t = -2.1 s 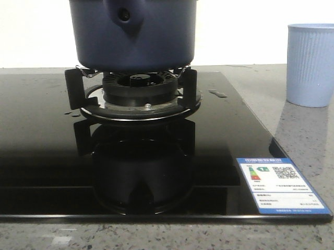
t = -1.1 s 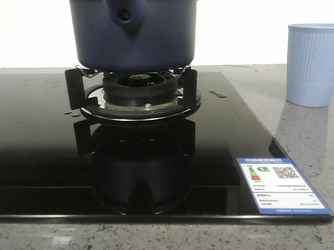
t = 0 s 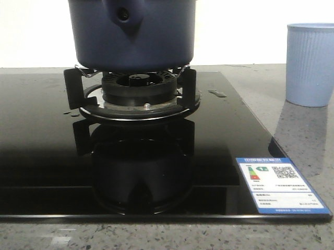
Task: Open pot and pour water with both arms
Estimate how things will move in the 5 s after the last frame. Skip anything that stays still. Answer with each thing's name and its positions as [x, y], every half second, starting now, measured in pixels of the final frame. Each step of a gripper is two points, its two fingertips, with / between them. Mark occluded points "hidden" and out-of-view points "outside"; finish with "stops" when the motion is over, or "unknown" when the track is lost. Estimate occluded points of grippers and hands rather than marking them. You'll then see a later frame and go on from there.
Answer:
right gripper: outside outside outside outside outside outside outside outside [327, 19]/[333, 21] [307, 31]/[319, 33] [291, 48]/[306, 45]

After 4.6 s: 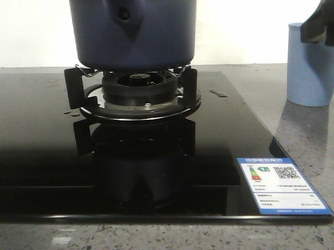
right gripper: [302, 34]/[315, 35] [288, 51]/[304, 48] outside outside outside outside outside outside outside outside outside

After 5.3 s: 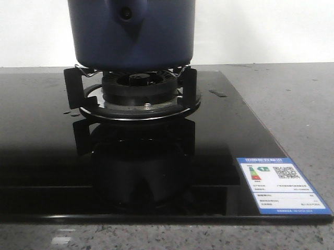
light blue ribbed cup: hidden hidden [330, 31] [331, 52] [333, 50] [333, 35] [330, 42] [324, 61] [323, 65] stops
right gripper: outside outside [315, 23]/[326, 23] [317, 48]/[328, 45] [325, 36]/[332, 35] [331, 11]/[333, 13] [323, 19]/[328, 21] [306, 43]/[318, 42] outside outside outside

